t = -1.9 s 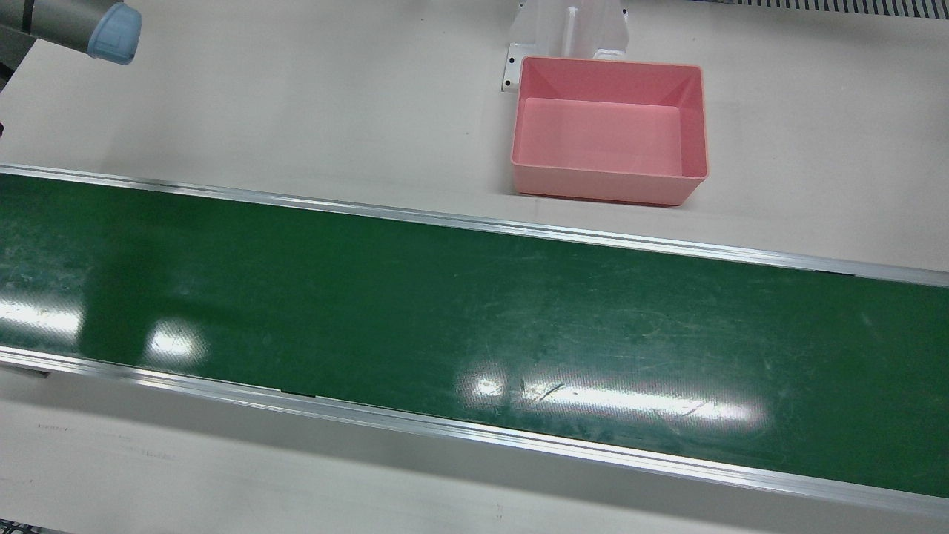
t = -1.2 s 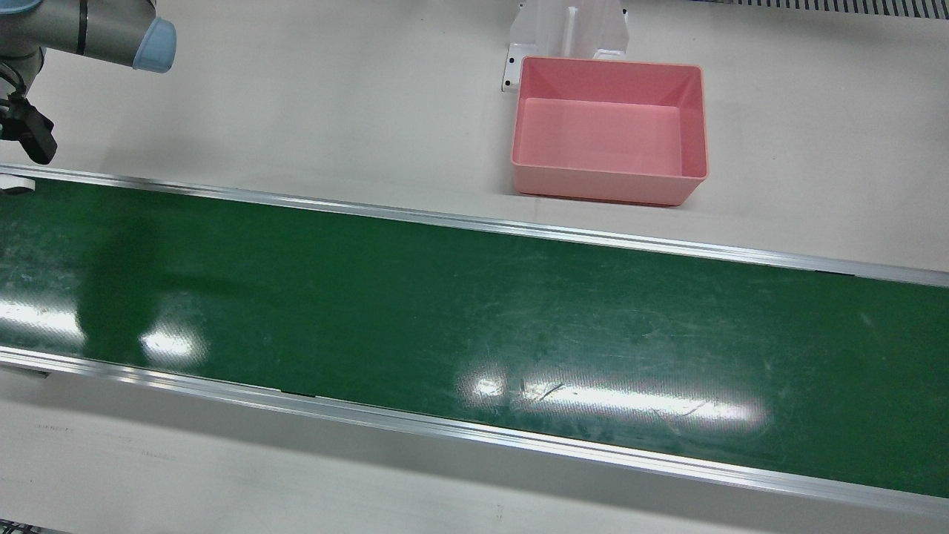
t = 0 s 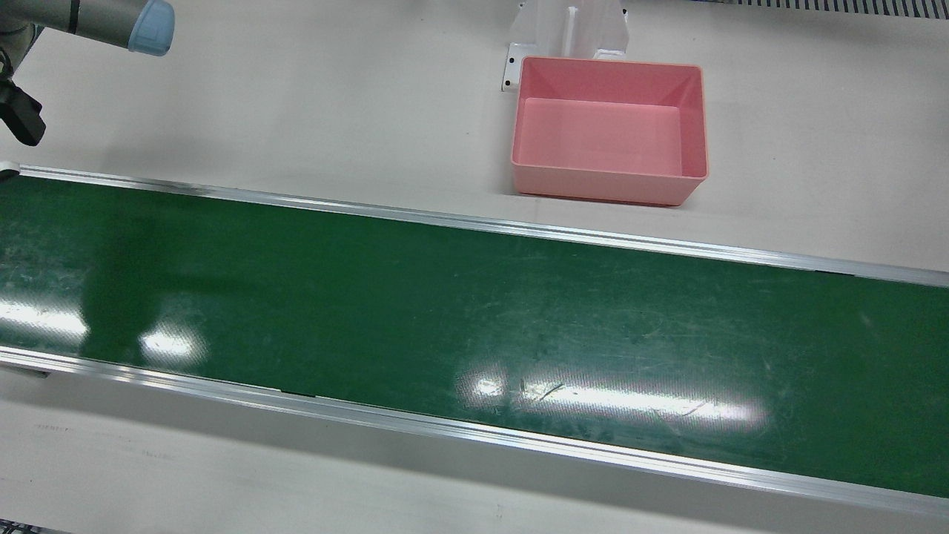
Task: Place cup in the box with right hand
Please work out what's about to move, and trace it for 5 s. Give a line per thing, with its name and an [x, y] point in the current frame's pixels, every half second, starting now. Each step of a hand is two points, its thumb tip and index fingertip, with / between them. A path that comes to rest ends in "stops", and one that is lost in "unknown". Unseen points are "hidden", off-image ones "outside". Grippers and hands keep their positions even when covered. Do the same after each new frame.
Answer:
white five-fingered robot hand: [18, 171]/[0, 314] [42, 177]/[0, 322] [53, 182]/[0, 328] [52, 187]/[0, 331] [67, 191]/[10, 333] [97, 192]/[30, 335] [127, 194]/[49, 336] [139, 194]/[54, 340] [145, 194]/[55, 345] [143, 194]/[51, 344] [138, 194]/[47, 343]

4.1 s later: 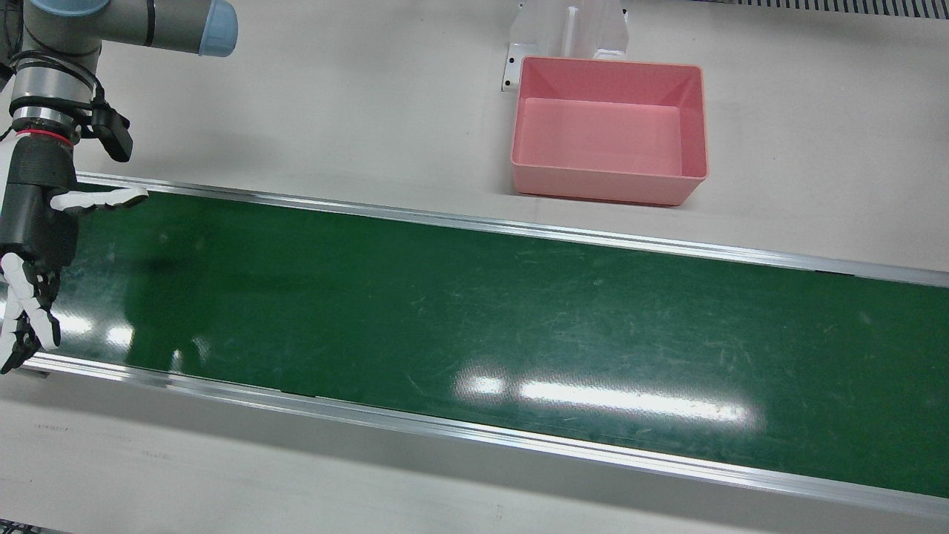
light blue plastic cup: hidden hidden hidden [948, 368] [930, 364] [912, 360] [893, 356] [857, 350] [821, 345] [785, 340] [747, 334]
white five-fingered robot hand: [147, 194]/[55, 346] [142, 194]/[50, 344] [137, 194]/[46, 343] [132, 194]/[42, 341] [149, 198]/[54, 343] [165, 202]/[67, 345] [181, 206]/[79, 347] [182, 213]/[88, 345] [182, 220]/[97, 343] [185, 220]/[101, 344] [190, 216]/[101, 347]

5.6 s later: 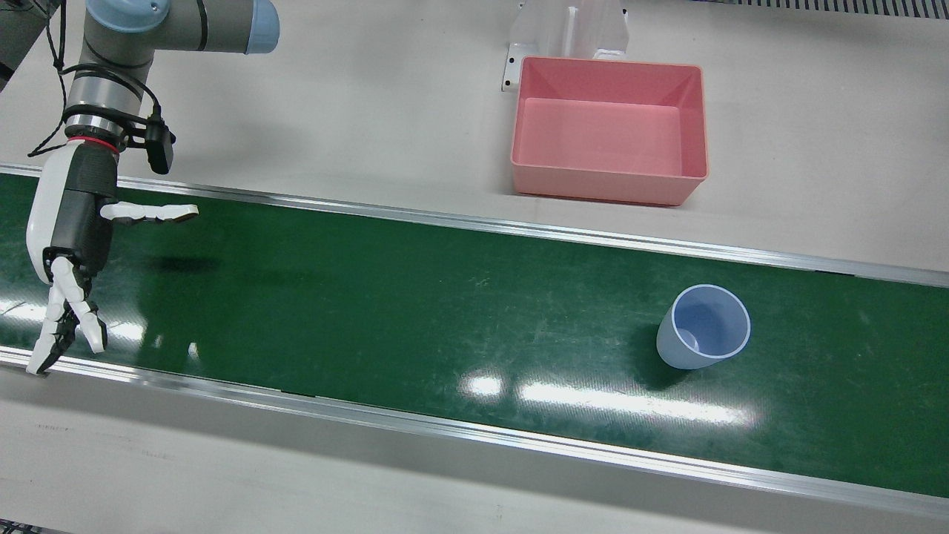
light blue plastic cup: [703, 328] [666, 323] [630, 317] [593, 312] [557, 307] [521, 302] [485, 297] [450, 293] [415, 289] [383, 284] [351, 280]
white five-fingered robot hand: [196, 211]/[101, 350] [217, 218]/[134, 350] [238, 225]/[167, 350] [242, 228]/[172, 351] [241, 230]/[168, 353] [241, 229]/[169, 352] [242, 228]/[171, 351] [251, 226]/[183, 350] [278, 224]/[219, 348] [296, 224]/[244, 346] [313, 224]/[264, 344]

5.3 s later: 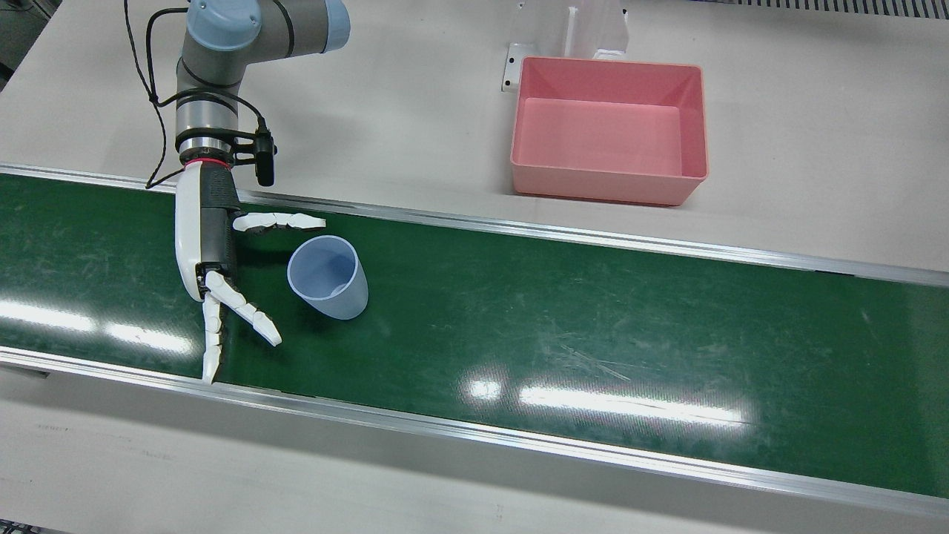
light blue plastic cup: [329, 277] [308, 268] [286, 259] [267, 249] [375, 167] [482, 86] [561, 35] [567, 64] [558, 118] [572, 148] [606, 159]
white five-fingered robot hand: [325, 224]/[279, 343] [321, 225]/[285, 332] [318, 227]/[291, 322] [316, 227]/[298, 310] [397, 144]/[412, 220] [478, 61]/[526, 130] [543, 9]/[609, 76] [566, 34]/[614, 114] [580, 30]/[616, 109] [443, 78]/[447, 161] [181, 169]/[137, 260]

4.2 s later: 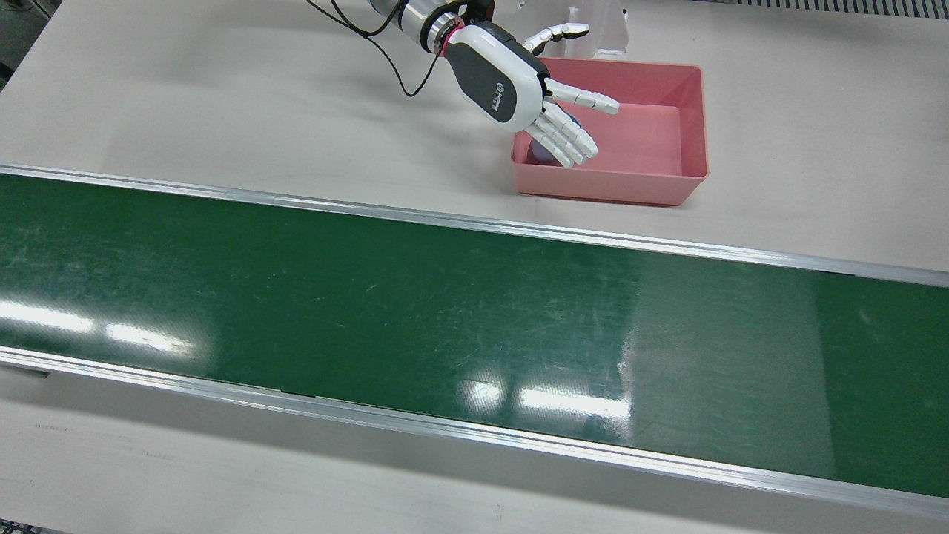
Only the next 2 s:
light blue plastic cup: [553, 142] [587, 153] [621, 163] stops
white five-fingered robot hand: [587, 28]/[617, 107] [325, 119]/[307, 206] [65, 209]/[0, 304] outside outside

